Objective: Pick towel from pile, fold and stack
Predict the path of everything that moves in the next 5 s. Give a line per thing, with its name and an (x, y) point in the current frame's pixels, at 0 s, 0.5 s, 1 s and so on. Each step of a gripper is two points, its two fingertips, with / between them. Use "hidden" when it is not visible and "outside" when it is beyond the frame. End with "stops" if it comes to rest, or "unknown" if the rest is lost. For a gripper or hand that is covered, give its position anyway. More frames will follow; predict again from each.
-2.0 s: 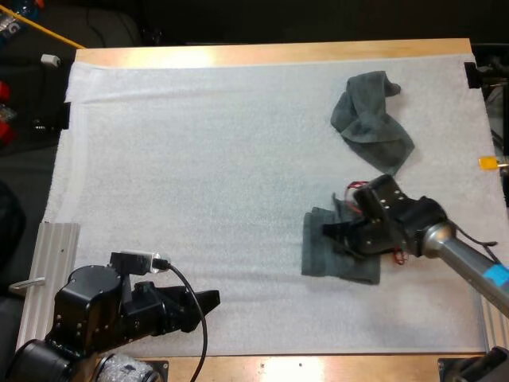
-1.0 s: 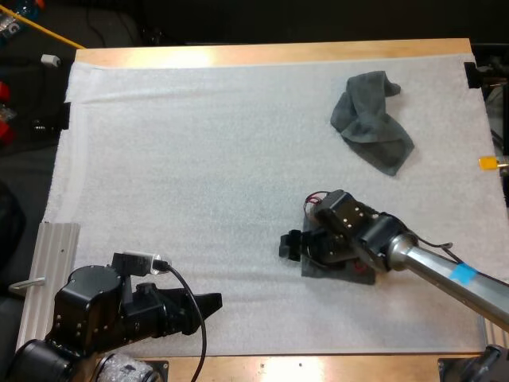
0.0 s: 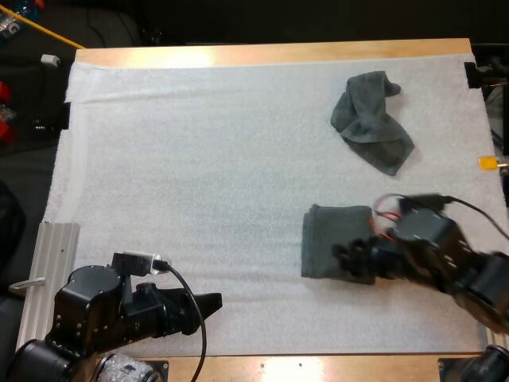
folded dark gray towel: (339, 244) (339, 244) (339, 244) (339, 244) (339, 244) (339, 244) (341, 243) (344, 242) (318, 239) (248, 233) (158, 223)
robot's left gripper: (192, 297)/(219, 294) (193, 293)/(220, 291) (212, 266)/(237, 266) (247, 233)/(271, 226) (291, 241)/(317, 235) (294, 254)/(320, 244) (298, 258)/(324, 245) (332, 259)/(358, 247) (333, 257)/(335, 256) (226, 234)/(228, 234) (140, 228)/(142, 227)
robot's right gripper: (338, 250)/(371, 234) (393, 293)/(427, 275) (401, 303)/(443, 278) (401, 303)/(443, 278) (403, 301)/(446, 276) (410, 290)/(457, 268) (410, 290)/(457, 269) (410, 290)/(457, 269) (410, 290)/(457, 269) (410, 290)/(457, 269) (400, 288)/(443, 263)

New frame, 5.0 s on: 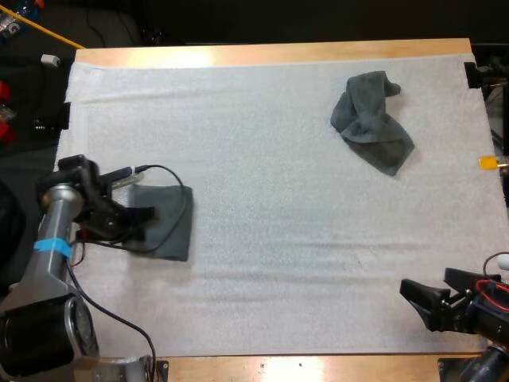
folded dark gray towel: (158, 223) (141, 227) stops
robot's left gripper: (140, 228)/(142, 227) (123, 233)/(125, 233) (93, 222)/(123, 213) (113, 206)/(144, 201) (128, 246)/(158, 243) (121, 205)/(152, 201) (115, 188)/(148, 184) (119, 197)/(155, 197) (111, 207)/(148, 208) (105, 216)/(143, 218) (67, 266)/(113, 270)
robot's right gripper: (400, 288)/(443, 263) (398, 286)/(441, 261) (397, 289)/(439, 263) (397, 289)/(439, 263) (396, 291)/(437, 264) (396, 291)/(437, 265) (385, 270)/(431, 247) (358, 231)/(403, 212) (428, 201)/(479, 195) (460, 244)/outside (480, 278)/outside

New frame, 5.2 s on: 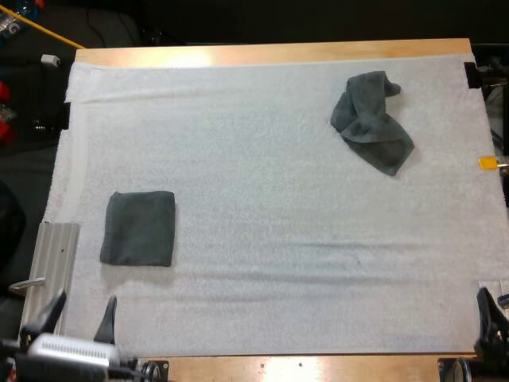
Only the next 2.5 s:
robot's left gripper: (63, 299)/(110, 303) (77, 340)/(120, 342) (84, 321)/(125, 323) (101, 288)/(139, 289) (105, 282)/(142, 283) (105, 282)/(142, 283)
robot's right gripper: (482, 297)/outside (482, 326)/outside (480, 298)/outside (468, 278)/outside (461, 274)/outside (461, 273)/outside

